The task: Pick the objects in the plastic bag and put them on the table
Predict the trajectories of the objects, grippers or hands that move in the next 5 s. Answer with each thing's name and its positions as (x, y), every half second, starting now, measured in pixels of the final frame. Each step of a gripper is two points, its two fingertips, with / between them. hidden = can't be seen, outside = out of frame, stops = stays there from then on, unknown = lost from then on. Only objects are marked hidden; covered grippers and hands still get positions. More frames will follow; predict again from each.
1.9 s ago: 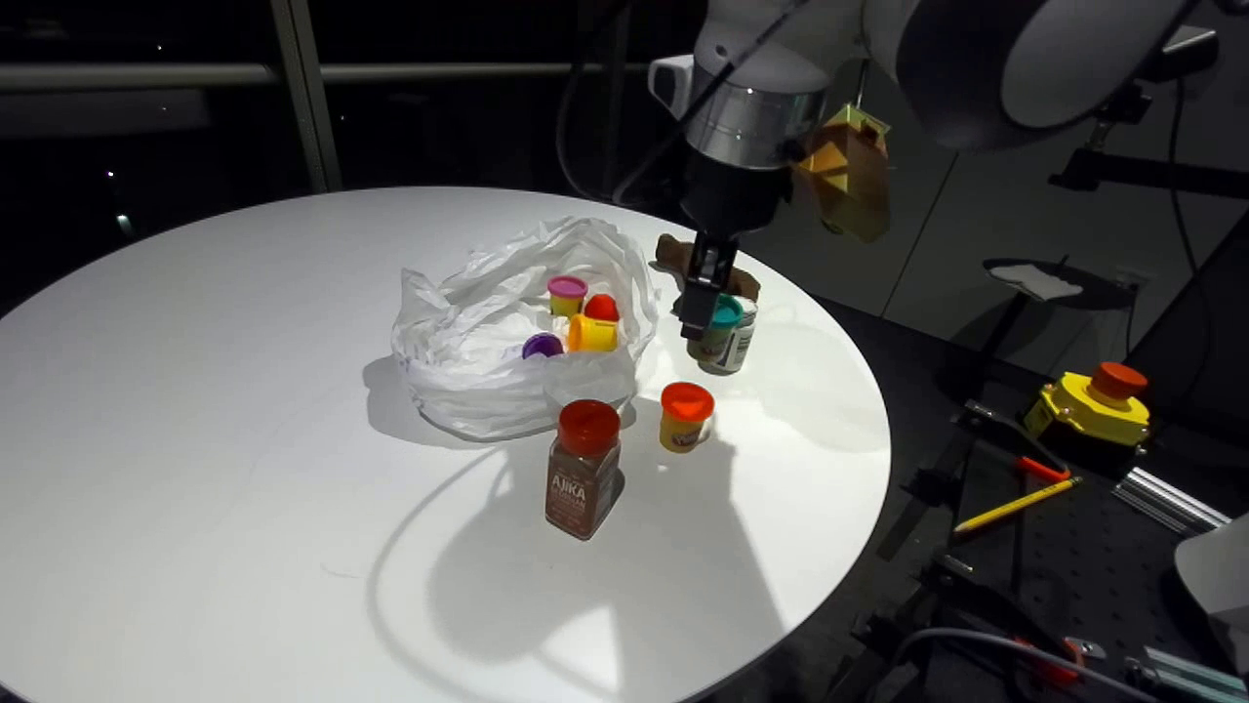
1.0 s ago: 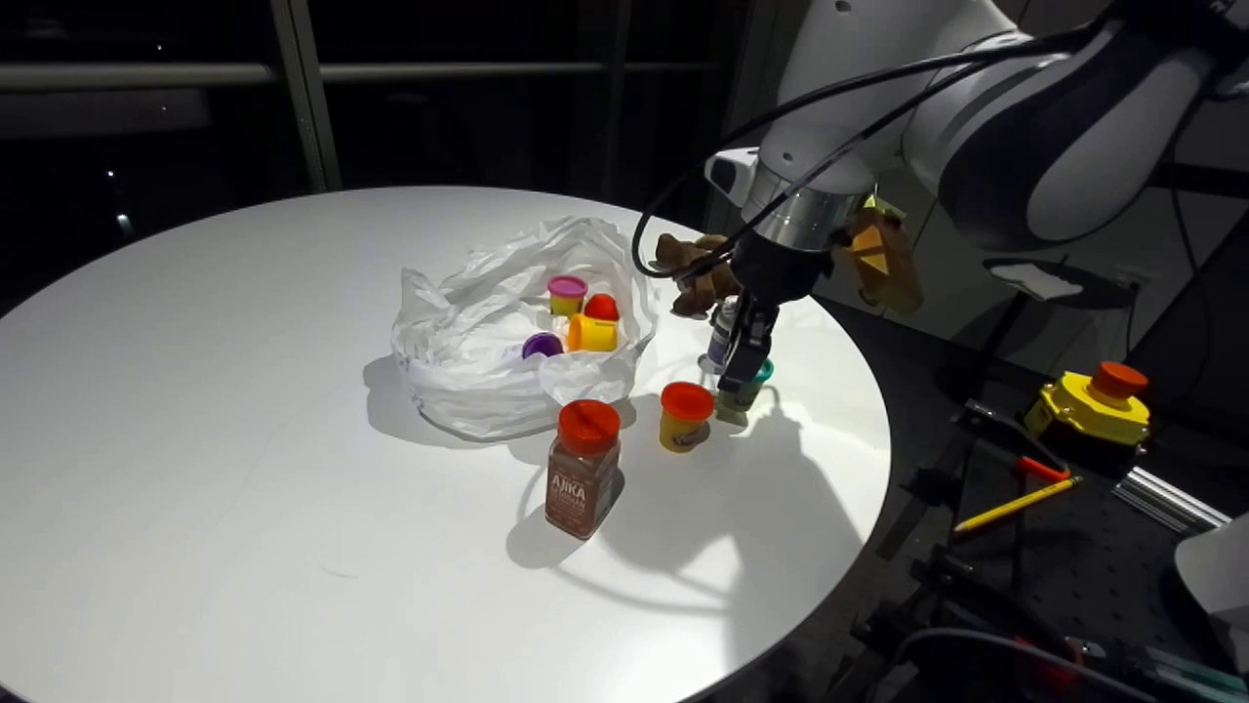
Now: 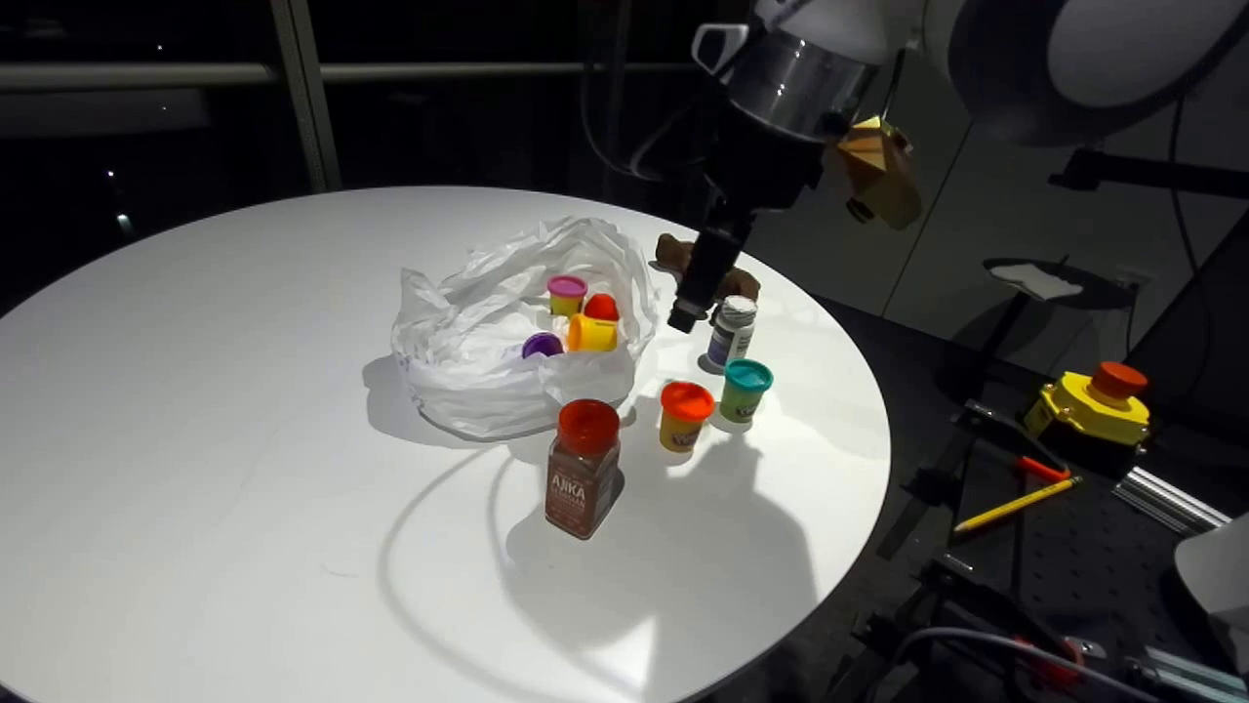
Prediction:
play-dough tub with magenta lid: (566, 299) (566, 299) (566, 299) (566, 299) (566, 299) (566, 299) (566, 299) (566, 299) (570, 290) (580, 267) (600, 262)
gripper: (699, 277)/(678, 326) (604, 172)/(549, 189) (582, 220)/(527, 239) (590, 264)/(536, 287) (598, 280)/(543, 302) (590, 278)/(533, 299) (592, 269)/(534, 290) (593, 279)/(537, 301) (581, 287)/(549, 299) (581, 234)/(543, 244) (613, 243)/(569, 262)

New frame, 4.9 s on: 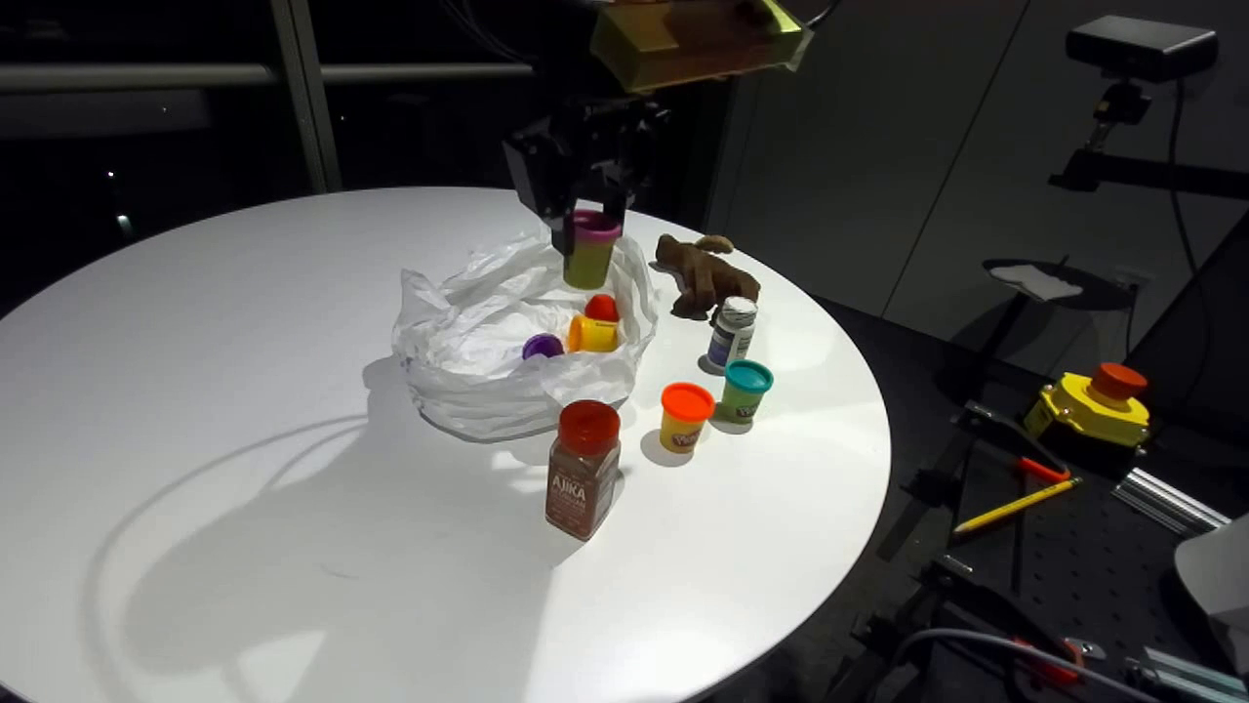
play-dough tub with magenta lid: (589, 248) (668, 353) (716, 425) (696, 474) (674, 482) stops
purple plastic cylinder: (548, 359) (548, 359) (548, 359) (548, 359) (548, 359) (548, 359) (548, 359) (548, 359) (548, 359) (547, 359) (529, 324)
gripper: (608, 231)/(565, 248) (676, 331)/(633, 367) (732, 385)/(695, 424) (699, 451)/(670, 488) (676, 416)/(634, 469) (666, 282)/(604, 331) (631, 238)/(565, 271) (590, 297)/(523, 326) (568, 326)/(502, 354) (558, 356)/(518, 372) (546, 326)/(509, 339)

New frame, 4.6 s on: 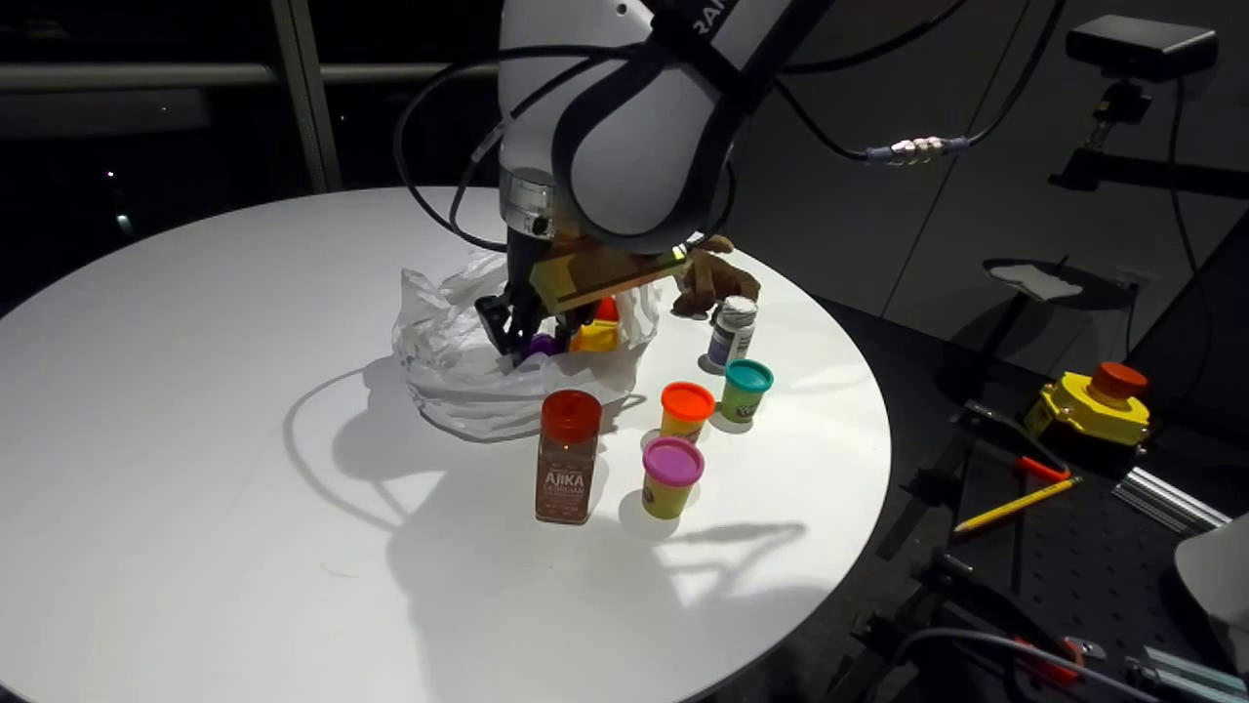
purple plastic cylinder: (546, 359) (525, 315) (446, 291) (386, 413) (389, 496) (383, 495) stops
gripper: (557, 355)/(522, 369) (536, 310)/(497, 322) (450, 247)/(400, 259) (390, 418)/(332, 450) (391, 469)/(339, 506) (411, 363)/(317, 413) (505, 280)/(436, 322) (556, 271)/(525, 314) (587, 302)/(584, 346) (596, 315)/(602, 361) (592, 328)/(595, 352)

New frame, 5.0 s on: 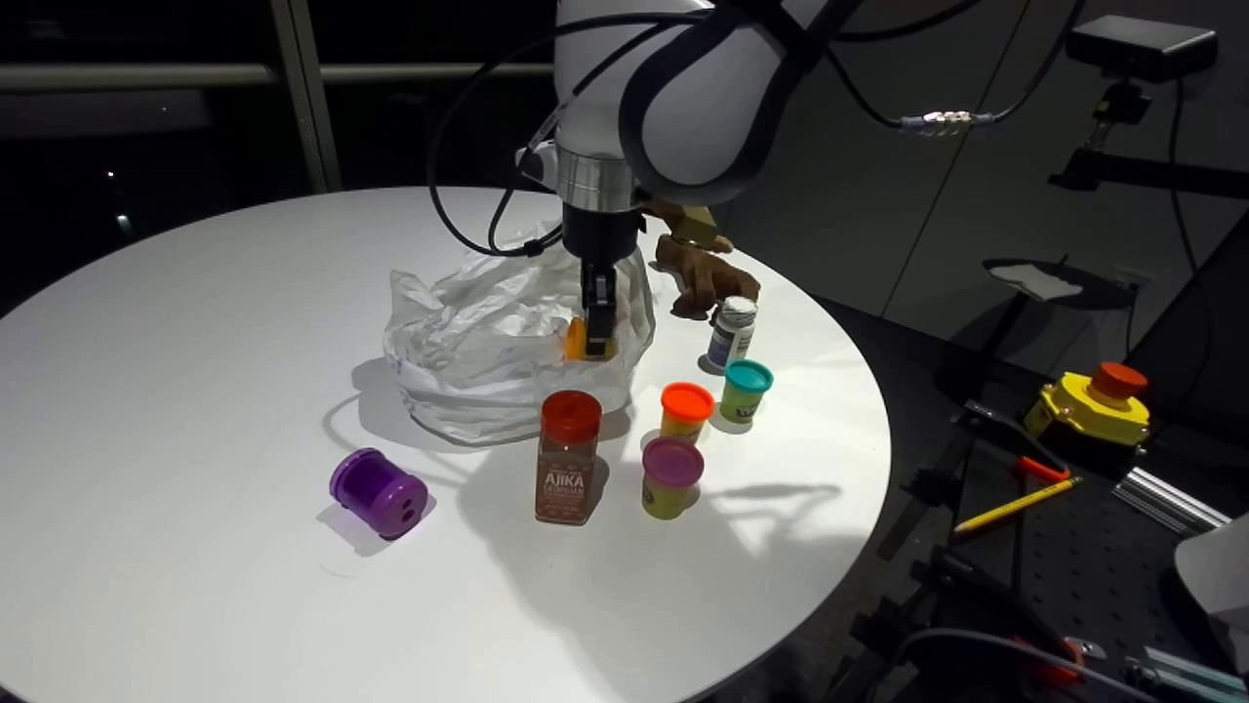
yellow tub with orange lid: (589, 342) (579, 290) (623, 225) (660, 231) (671, 257) (652, 276) stops
gripper: (592, 328)/(595, 352) (579, 280)/(576, 299) (627, 217)/(618, 232) (673, 219)/(659, 230) (680, 253)/(660, 260) (659, 270)/(637, 276) (687, 249)/(640, 259) (656, 155)/(595, 167) (559, 160)/(493, 186) (588, 231)/(538, 263) (611, 274)/(568, 308)

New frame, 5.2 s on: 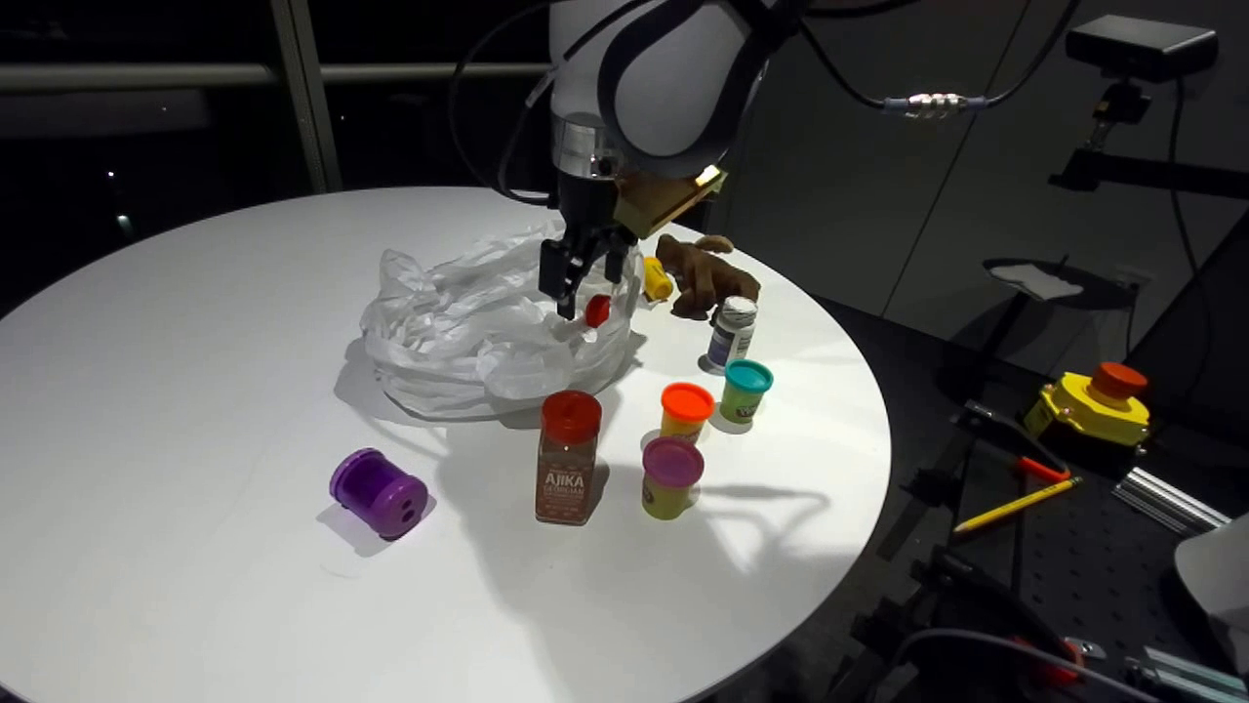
red toy strawberry: (599, 311) (601, 311) (602, 311) (598, 303) (598, 258) (664, 218) (694, 275) (679, 318) (682, 320) stops
gripper: (610, 280)/(568, 315) (613, 294)/(573, 330) (619, 298)/(586, 329) (610, 299)/(589, 318) (592, 245)/(569, 263) (674, 207)/(647, 224) (708, 264)/(683, 281) (688, 319)/(665, 337) (699, 311)/(675, 327) (709, 292)/(668, 315) (725, 213)/(673, 242)

